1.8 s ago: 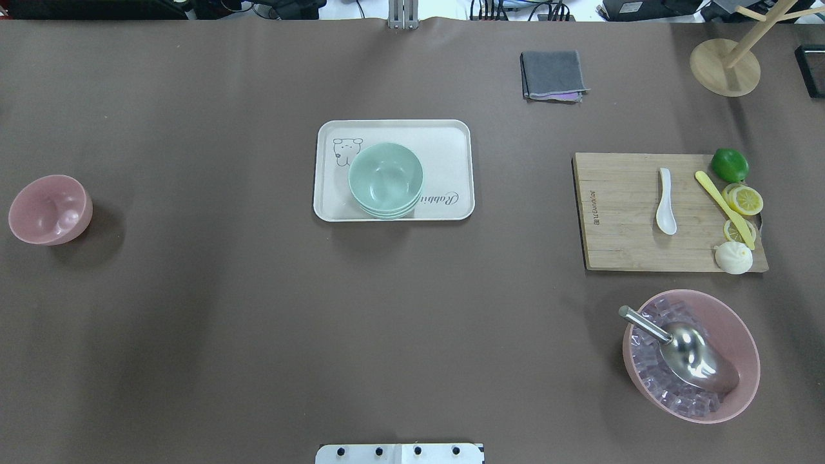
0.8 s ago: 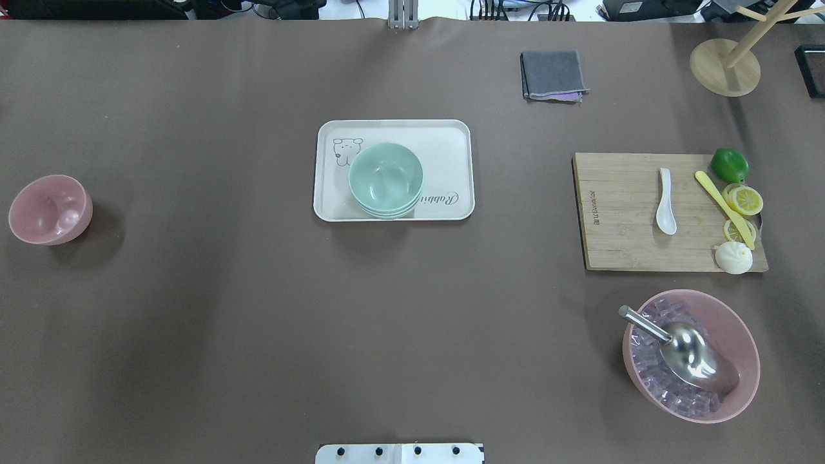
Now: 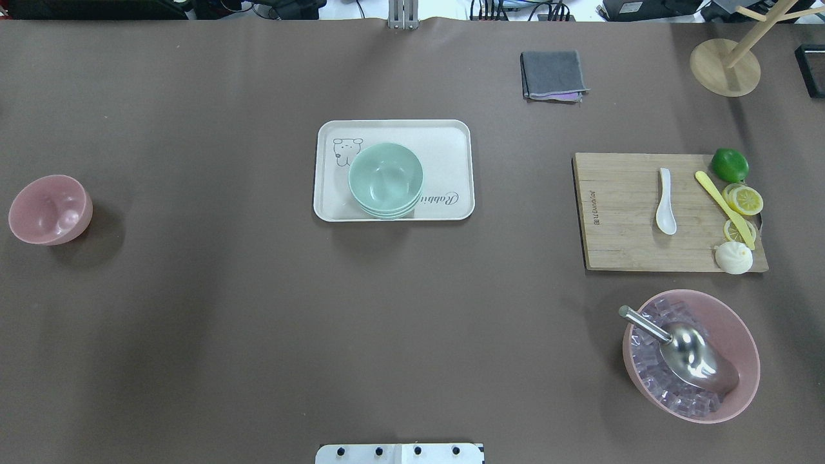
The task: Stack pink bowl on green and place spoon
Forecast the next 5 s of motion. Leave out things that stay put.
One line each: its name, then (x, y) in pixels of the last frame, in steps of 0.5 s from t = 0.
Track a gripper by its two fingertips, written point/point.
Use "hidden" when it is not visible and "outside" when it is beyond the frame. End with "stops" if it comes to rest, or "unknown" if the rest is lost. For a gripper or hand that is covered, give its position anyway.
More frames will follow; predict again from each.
small pink bowl: (50, 210) (50, 210) (50, 210) (50, 210) (50, 210) (50, 210) (50, 210) (80, 189) (174, 155) (294, 132) (375, 156)
robot's left gripper: outside outside outside outside outside outside/(3, 198) (2, 204)/(38, 208) (38, 197)/(41, 197) (125, 134)/(127, 134) (266, 140)/(268, 140) (334, 166)/(336, 165)
robot's right gripper: outside outside outside outside (817, 185)/outside (765, 189)/(809, 180) (749, 183)/(792, 174) (743, 179)/(784, 170) (707, 177)/(749, 169) (666, 194)/(709, 192) (658, 200)/(702, 200)

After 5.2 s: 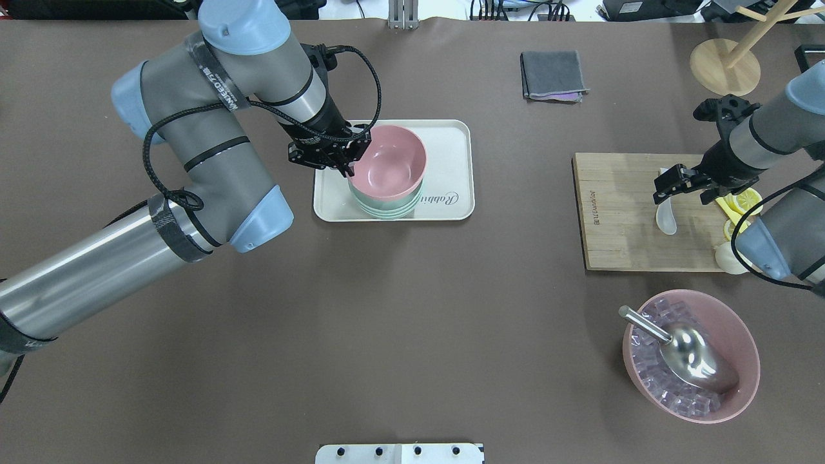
white soup spoon: (665, 204) (665, 204) (665, 204) (661, 206) (635, 180) (530, 148) (424, 147) (393, 160) (394, 171) stops
robot's left gripper: (346, 170)/(348, 170) (352, 171)/(356, 170) (332, 165)/(370, 157) (326, 162)/(371, 153) (294, 149)/(338, 139) (141, 144)/(185, 144) (60, 155)/(104, 161) (55, 156)/(101, 163) (55, 157)/(101, 163) (22, 149)/(70, 157) outside
robot's right gripper: (656, 200)/(700, 200) (652, 198)/(696, 198) (642, 191)/(683, 193) (647, 193)/(664, 195) (637, 170)/(640, 170) (537, 123)/(540, 124) (427, 129)/(431, 131) (396, 138)/(400, 140) (415, 133)/(445, 149) (583, 100)/(628, 116) (749, 119)/(797, 117)

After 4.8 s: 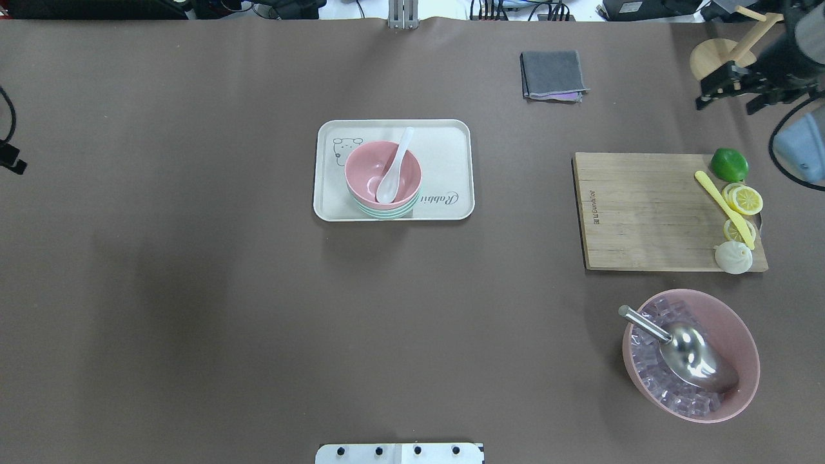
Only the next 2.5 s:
robot's left gripper: outside/(25, 167) outside outside outside outside outside
robot's right gripper: (693, 106)/(740, 111) (809, 138)/outside (820, 142)/outside stops

